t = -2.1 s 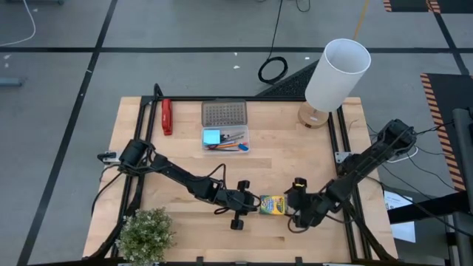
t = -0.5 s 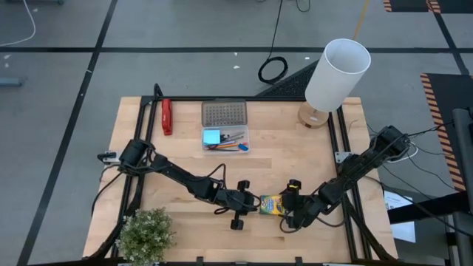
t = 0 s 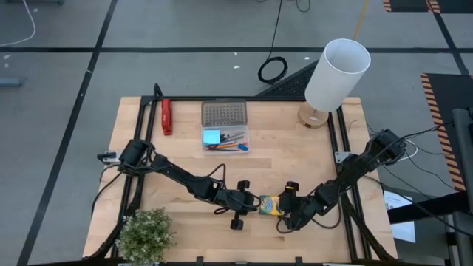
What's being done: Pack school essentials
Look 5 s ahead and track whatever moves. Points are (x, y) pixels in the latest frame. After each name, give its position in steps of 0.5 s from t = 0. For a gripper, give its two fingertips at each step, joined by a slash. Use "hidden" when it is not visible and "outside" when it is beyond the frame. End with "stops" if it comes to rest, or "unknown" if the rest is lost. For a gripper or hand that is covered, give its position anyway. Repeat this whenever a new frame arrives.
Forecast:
yellow and green crayon box: (272, 205) (272, 205) (272, 205) (271, 206) (271, 206) (263, 193) (251, 160) (236, 142) (230, 137) stops
robot's left gripper: (257, 210)/(256, 211) (257, 210)/(256, 211) (257, 210)/(256, 211) (257, 210)/(256, 211) (251, 208)/(251, 209) (233, 198)/(233, 199) (224, 191)/(225, 192) (221, 191)/(221, 192) (222, 194)/(222, 195) stops
robot's right gripper: (278, 216)/(278, 197) (278, 216)/(278, 197) (278, 216)/(279, 197) (278, 215)/(279, 198) (277, 216)/(277, 200) (269, 207)/(270, 190) (257, 174)/(260, 158) (240, 145)/(244, 129) (234, 146)/(235, 131) (237, 145)/(236, 131) (238, 147)/(238, 133)

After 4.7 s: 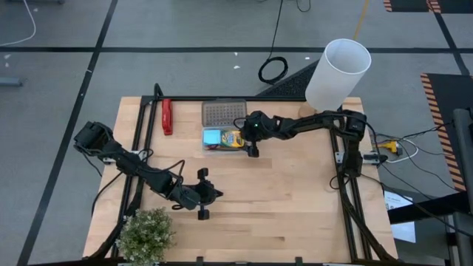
robot's left gripper: (223, 194)/(223, 196) (223, 195)/(223, 196) (223, 195)/(223, 196) (224, 195)/(224, 196) (224, 193)/(225, 195) (226, 177)/(226, 178) (222, 179)/(222, 180) (206, 173)/(206, 174) (198, 171)/(198, 172) stops
robot's right gripper: (238, 146)/(237, 132) (238, 147)/(238, 133) (239, 146)/(239, 132) (240, 145)/(240, 128) (255, 154)/(255, 136) (275, 162)/(276, 148) (285, 166)/(285, 165) (288, 167)/(288, 167) (293, 171)/(293, 171) (297, 173)/(297, 173) (301, 172)/(301, 172)

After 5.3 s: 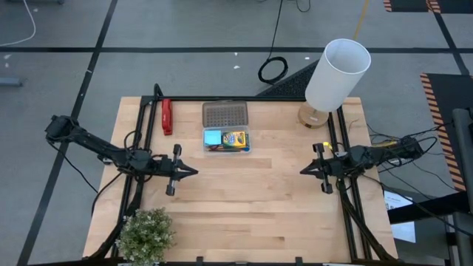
robot's left gripper: (198, 173)/(198, 174) (198, 173)/(198, 174) (198, 173)/(198, 174) (197, 173)/(197, 174) (192, 170)/(192, 171) (187, 163)/(187, 164) stops
robot's right gripper: (301, 174)/(301, 174) (297, 164)/(297, 164) (296, 156)/(296, 156) stops

